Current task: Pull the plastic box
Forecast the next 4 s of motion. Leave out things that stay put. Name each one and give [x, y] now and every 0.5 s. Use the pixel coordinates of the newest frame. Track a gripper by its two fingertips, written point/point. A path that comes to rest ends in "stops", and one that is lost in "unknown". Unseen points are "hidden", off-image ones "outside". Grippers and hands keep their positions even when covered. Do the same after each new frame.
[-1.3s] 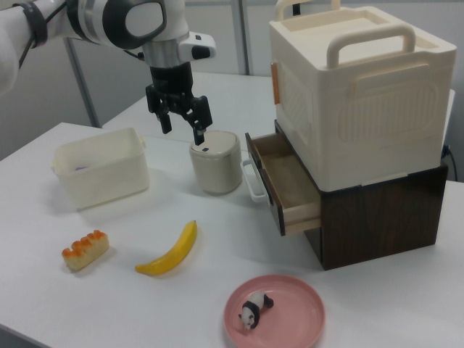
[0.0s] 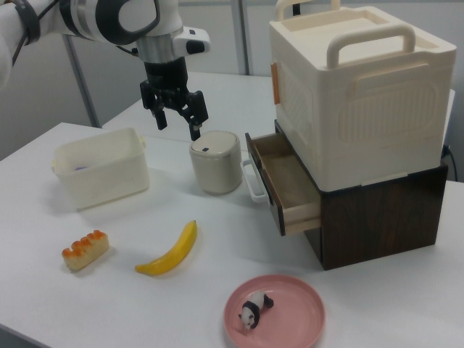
gripper: [197, 139]/[166, 129] [197, 139]/[166, 129] [197, 139]/[166, 129] [172, 143]/[138, 137] [138, 138]/[104, 140] [112, 143]/[81, 152] [114, 157]/[84, 169] [118, 163]/[87, 173] [130, 143]/[97, 153]

